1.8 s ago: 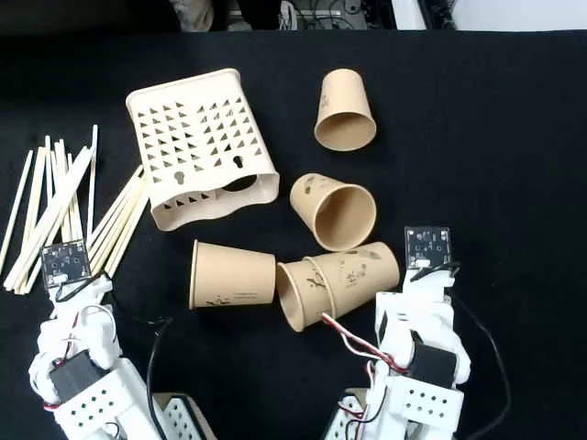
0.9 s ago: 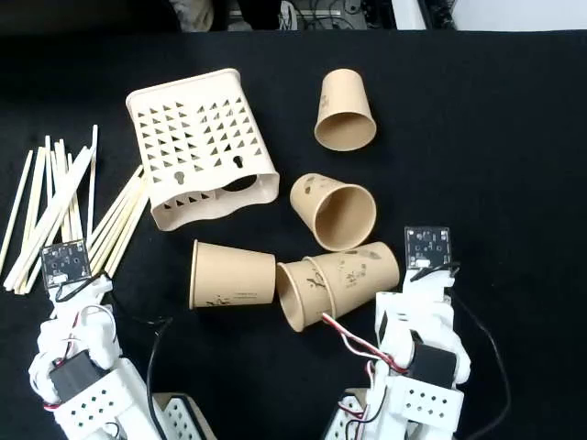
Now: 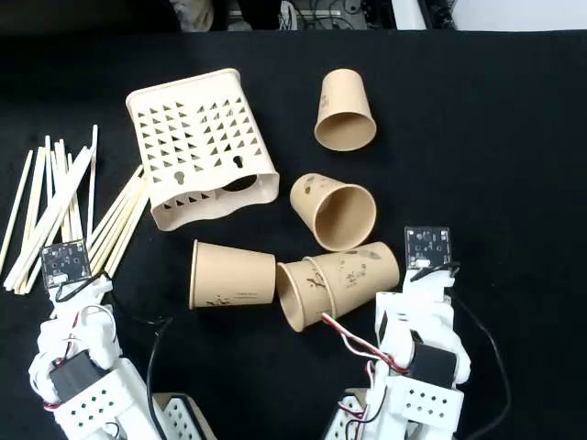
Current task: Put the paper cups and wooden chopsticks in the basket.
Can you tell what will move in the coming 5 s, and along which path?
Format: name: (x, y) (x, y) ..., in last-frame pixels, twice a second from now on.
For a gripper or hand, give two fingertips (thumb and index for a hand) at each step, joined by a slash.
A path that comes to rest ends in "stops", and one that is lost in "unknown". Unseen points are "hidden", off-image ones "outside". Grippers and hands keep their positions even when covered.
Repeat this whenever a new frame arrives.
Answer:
beige plastic basket: (202, 149) (202, 149) (202, 149) (202, 149) (202, 149) (202, 149) (202, 149) (202, 149) (200, 148) (200, 146) (214, 159)
left gripper: (88, 299)/(95, 296) (88, 299)/(95, 296) (89, 296)/(97, 293) (90, 293)/(99, 289) (91, 290)/(101, 286) (83, 257)/(126, 231) (116, 235)/(168, 223) (135, 223)/(180, 216) (140, 211)/(168, 201) (144, 199)/(159, 194) (145, 179)/(156, 176)

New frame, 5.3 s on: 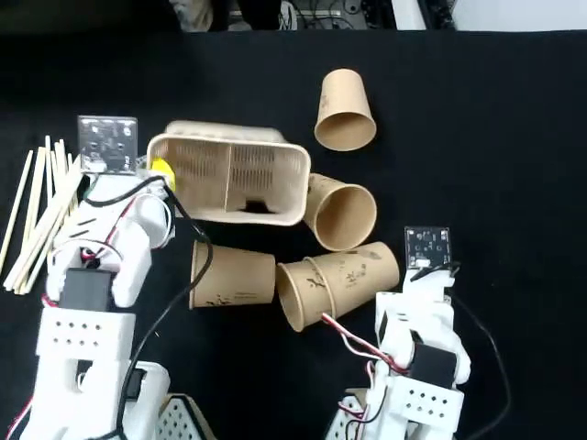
brown paper cup: (345, 111) (345, 111) (345, 111) (345, 111) (345, 111) (345, 111) (345, 111) (345, 111) (337, 111) (344, 103) (365, 89)
brown paper cup: (334, 211) (336, 210) (350, 206) (387, 189) (417, 165) (428, 146) stops
brown paper cup: (231, 276) (251, 348) (269, 392) (274, 396) stops
left gripper: (146, 164)/(157, 159) (156, 145)/(167, 141) (154, 140)/(182, 136) (138, 147)/(202, 137) (100, 159)/(175, 138) (55, 227)/(119, 198) (77, 260)/(131, 241) (99, 276)/(147, 264) (109, 278)/(155, 270) stops
right gripper: (410, 291)/(418, 292) (410, 291)/(418, 292) (410, 291)/(418, 292) (410, 291)/(418, 292) (410, 291)/(420, 290) (410, 290)/(424, 284) (410, 246)/(450, 222) (371, 155)/(407, 127) (353, 118)/(371, 102) (361, 102)/(372, 94) (377, 83)/(388, 76)
human hand: outside outside outside outside outside outside outside (332, 436)/(356, 423) (375, 423)/(391, 407) outside outside

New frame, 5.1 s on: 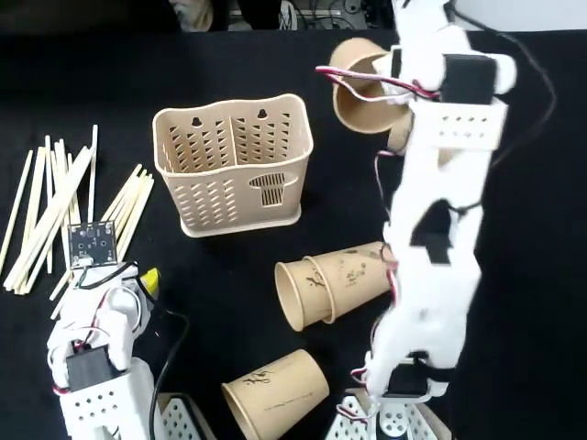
brown paper cup: (369, 86) (296, 142) (283, 137) (268, 133) (269, 134) (268, 139) stops
brown paper cup: (430, 142) hidden (430, 142) (430, 142) (430, 142) (430, 142) (430, 142) (432, 138) (436, 138) (406, 129) (328, 102)
right gripper: (380, 79)/(391, 72) (312, 124)/(322, 115) (297, 113)/(307, 106) (277, 114)/(307, 95) (276, 110)/(328, 78) (336, 100)/(391, 72) (420, 128)/(469, 103) (440, 149)/(466, 129) (445, 141)/(457, 129) (420, 135)/(430, 125) (350, 131)/(360, 120)

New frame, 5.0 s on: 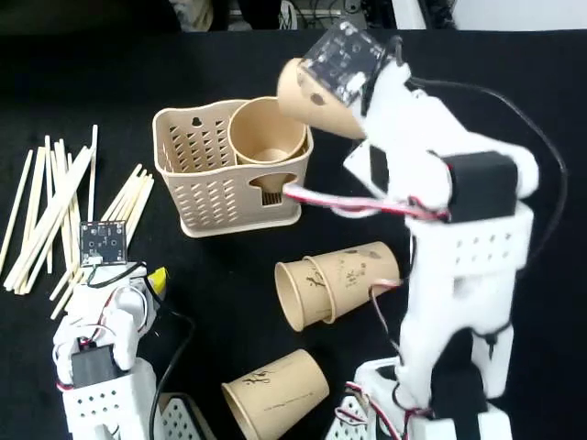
brown paper cup: (330, 100) (301, 122) (287, 118) (280, 107) (287, 109) (278, 122) (268, 133) stops
two nested paper cups: (336, 285) (336, 285) (336, 285) (336, 285) (336, 285) (336, 285) (336, 285) (336, 285) (347, 281) (362, 275) (369, 263)
right gripper: (352, 129)/(362, 118) (321, 151)/(333, 139) (311, 158)/(341, 129) (299, 162)/(351, 108) (252, 176)/(294, 114) (252, 197)/(292, 131) (279, 253)/(319, 191) (295, 301)/(327, 247) (312, 295)/(332, 259) (343, 284)/(355, 267) (373, 268)/(383, 259)

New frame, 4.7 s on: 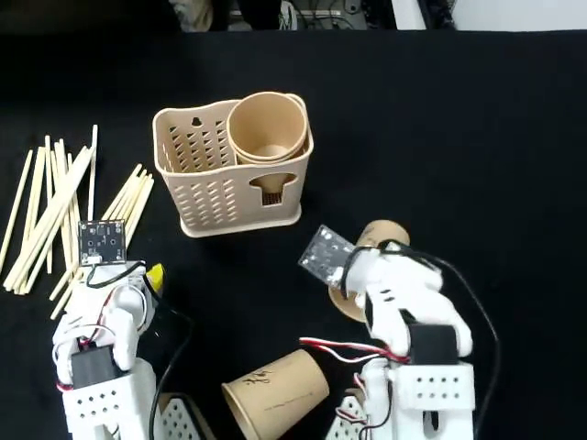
two nested paper cups: (369, 271) (369, 257) (333, 210) (297, 164) (268, 126) stops
right gripper: (361, 280)/(371, 270) (383, 257)/(394, 248) (350, 204)/(361, 196) (316, 152)/(328, 144) (284, 108)/(302, 98) (261, 97)/(307, 77) (258, 85)/(308, 64) (238, 129)/(291, 94) (221, 311)/(244, 266) (222, 395)/(231, 353) (241, 404)/(245, 377)

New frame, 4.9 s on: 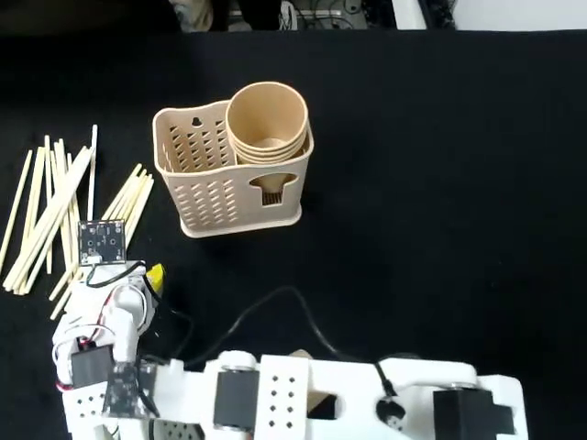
brown paper cup: (274, 396) (299, 390) (310, 372) (277, 303) (262, 260) (263, 256) (259, 253) (260, 258) (260, 262) (266, 224) (294, 123)
right gripper: (237, 410)/(239, 379) (260, 379)/(265, 368) (267, 358)/(272, 347) (269, 275)/(276, 266) (271, 206)/(279, 198) (271, 210)/(291, 200) (270, 245)/(301, 234) (277, 253)/(297, 245) (287, 244)/(298, 239) (299, 201)/(312, 196) (330, 111)/(343, 111)

